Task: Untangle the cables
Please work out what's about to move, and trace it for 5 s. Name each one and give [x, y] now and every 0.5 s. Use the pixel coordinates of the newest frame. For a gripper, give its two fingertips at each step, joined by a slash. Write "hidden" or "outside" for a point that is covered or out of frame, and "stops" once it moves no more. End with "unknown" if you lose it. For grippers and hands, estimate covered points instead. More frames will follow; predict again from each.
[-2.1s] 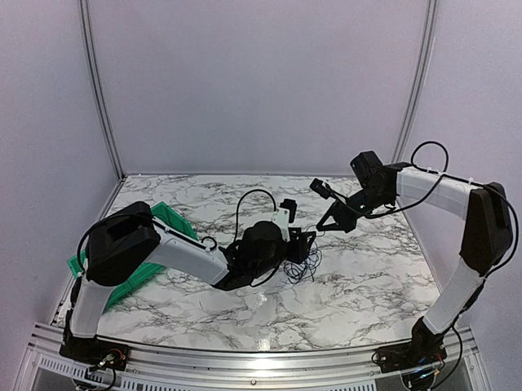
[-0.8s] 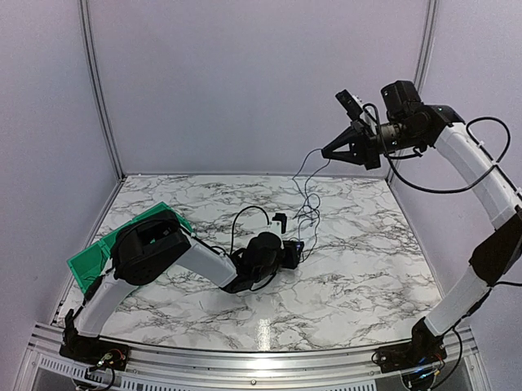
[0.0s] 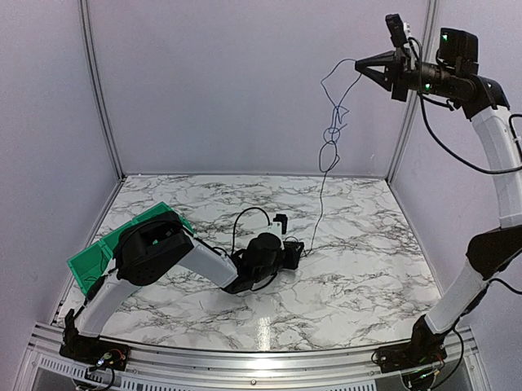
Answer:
thin blue cable: [337, 106] [336, 127] [324, 178] [325, 183] [330, 174] [341, 145] [356, 106] [340, 155] [303, 210] stops
thin black cable: [324, 191] [332, 202] [317, 225] [319, 234] [319, 234] [315, 241] [306, 268] [303, 275] stops
robot's left gripper: [296, 246]/[302, 246] [289, 247]/[301, 249] [288, 216]/[305, 224] [305, 214]/[320, 220] [311, 237]/[311, 237] [293, 264]/[293, 264] [289, 276]/[289, 276] [281, 241]/[295, 249] [285, 188]/[304, 190] [288, 199]/[303, 199] [292, 198]/[301, 197]
robot's right gripper: [356, 67]/[357, 66] [359, 68]/[359, 68] [342, 152]/[342, 152] [341, 153]/[341, 153] [347, 125]/[347, 124] [346, 126]/[346, 126] [372, 70]/[373, 69] [358, 128]/[359, 128] [322, 181]/[322, 181] [314, 185]/[314, 184] [312, 187]/[312, 186]

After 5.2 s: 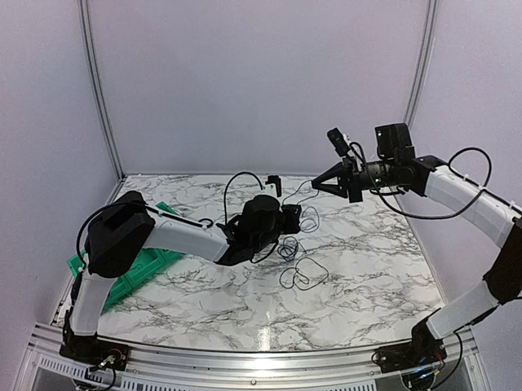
thin blue cable: [303, 209] [299, 191] [302, 199] [304, 212] [305, 216] [304, 219] [270, 199] [207, 185] [150, 209] [127, 240] [127, 253]
robot's left gripper: [296, 210]/[300, 209] [295, 233]/[298, 233] [280, 248]/[295, 252] [264, 221]/[281, 231] [284, 216]/[295, 223] [290, 224]/[291, 224] [254, 196]/[255, 196] [190, 183]/[191, 183] [132, 206]/[132, 206] [112, 231]/[112, 231] [125, 241]/[125, 241]
robot's right gripper: [313, 185]/[313, 184] [318, 153]/[318, 153] [323, 151]/[324, 151] [320, 173]/[321, 172] [317, 177]/[317, 177] [316, 178]/[316, 178] [309, 224]/[309, 219] [308, 235]/[309, 229] [309, 237]/[310, 231] [312, 237]/[313, 231] [314, 237]/[315, 231]

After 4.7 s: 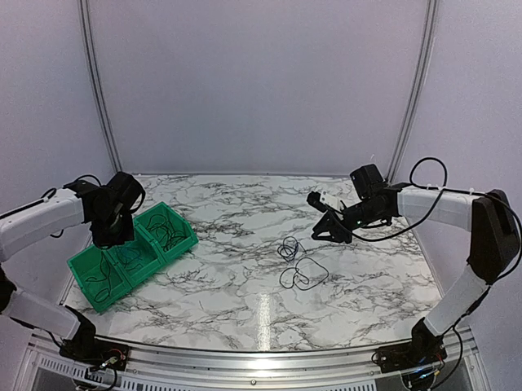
thin black cable: [290, 248] [290, 248] [290, 248] [290, 248] [290, 248] [287, 247] [282, 224] [278, 216] [277, 179] [282, 178] [286, 200]
robot's left gripper: [117, 238]/[117, 238] [128, 246]/[129, 246] [124, 245]/[136, 242] [119, 217]/[136, 213] [140, 206]/[172, 206] [170, 206]/[194, 205] [233, 196]/[254, 197] [266, 209]/[280, 208] [261, 216]/[272, 213] [245, 238]/[257, 235] [228, 214]/[244, 215]
robot's right gripper: [313, 237]/[314, 231] [314, 237]/[316, 231] [314, 240]/[315, 232] [300, 233]/[303, 227] [288, 238]/[291, 233] [291, 240]/[291, 240] [288, 203]/[288, 203] [282, 202]/[282, 202] [282, 182]/[282, 181] [295, 154]/[295, 154] [295, 180]/[295, 180]

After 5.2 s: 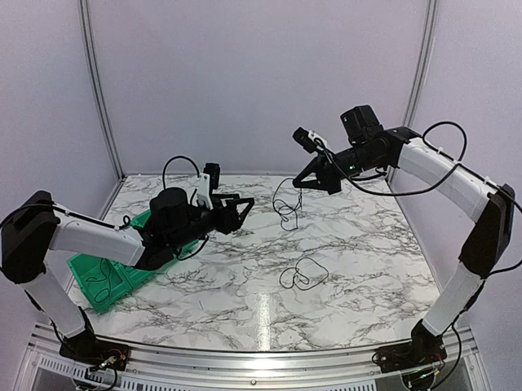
thin black cable: [287, 205] [285, 209] [285, 211] [288, 214] [288, 216] [271, 204] [254, 195] [238, 198] [199, 199] [156, 210] [113, 241]
robot's left gripper: [239, 197]/[253, 201] [269, 196]/[278, 199] [275, 196]/[275, 196] [280, 201]/[280, 201] [283, 203]/[283, 203] [271, 199]/[271, 200] [217, 181]/[217, 181] [201, 182]/[201, 182] [189, 174]/[189, 174] [131, 180]/[131, 180] [92, 208]/[92, 207]
robot's right gripper: [294, 185]/[294, 185] [290, 189]/[290, 188] [290, 196]/[291, 192] [313, 211]/[315, 202] [303, 223]/[303, 210] [311, 211]/[311, 210] [336, 212]/[336, 212] [333, 215]/[336, 212] [334, 224]/[339, 218] [332, 229]/[337, 223] [331, 232]/[335, 226]

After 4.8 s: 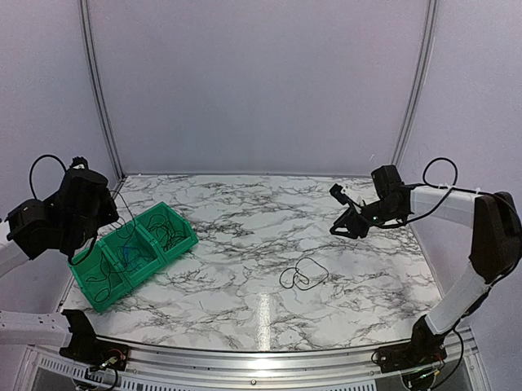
thin black cable: [120, 231] [100, 264] [99, 272] [100, 280] stops
robot's left gripper: [104, 200]/[105, 200] [73, 214]/[74, 214] [69, 224]/[69, 224] [85, 250]/[85, 250] [94, 266]/[94, 266] [96, 269]/[105, 264] [89, 228]/[105, 219] [175, 213]/[189, 213] [202, 231]/[234, 231] [208, 226]/[240, 224] [222, 223]/[249, 228]
robot's right gripper: [331, 231]/[335, 225] [330, 233]/[334, 227] [328, 237]/[332, 230] [328, 238]/[331, 232] [328, 240]/[331, 234] [326, 243]/[329, 237] [324, 246]/[327, 239] [311, 264]/[312, 255] [311, 286]/[310, 273] [305, 292]/[304, 281] [298, 259]/[298, 258]

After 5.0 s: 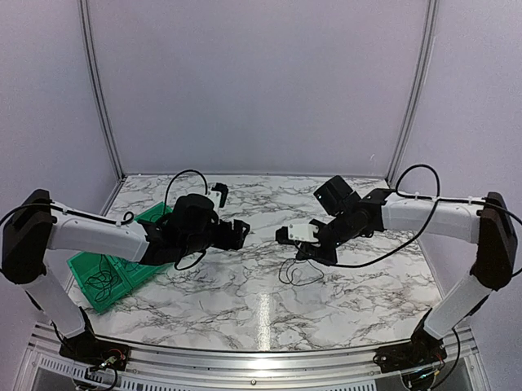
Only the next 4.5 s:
thin black cable: [299, 271] [289, 249] [289, 237] [297, 206] [302, 197] [299, 200] [313, 208] [303, 226] [255, 246] [208, 221]
robot's left gripper: [222, 223]/[249, 228] [264, 218]/[284, 228] [286, 223]/[301, 231] [303, 255]/[305, 256] [293, 274]/[293, 275] [281, 272]/[281, 273] [253, 280]/[253, 280] [253, 260]/[253, 260] [241, 221]/[241, 221] [199, 166]/[199, 166]
robot's right gripper: [298, 259]/[298, 258] [290, 216]/[290, 216] [288, 197]/[288, 197] [307, 137]/[307, 137] [347, 78]/[347, 78] [342, 127]/[342, 127] [382, 132]/[383, 132] [365, 158]/[371, 155] [352, 199]/[359, 194] [350, 205]/[356, 200]

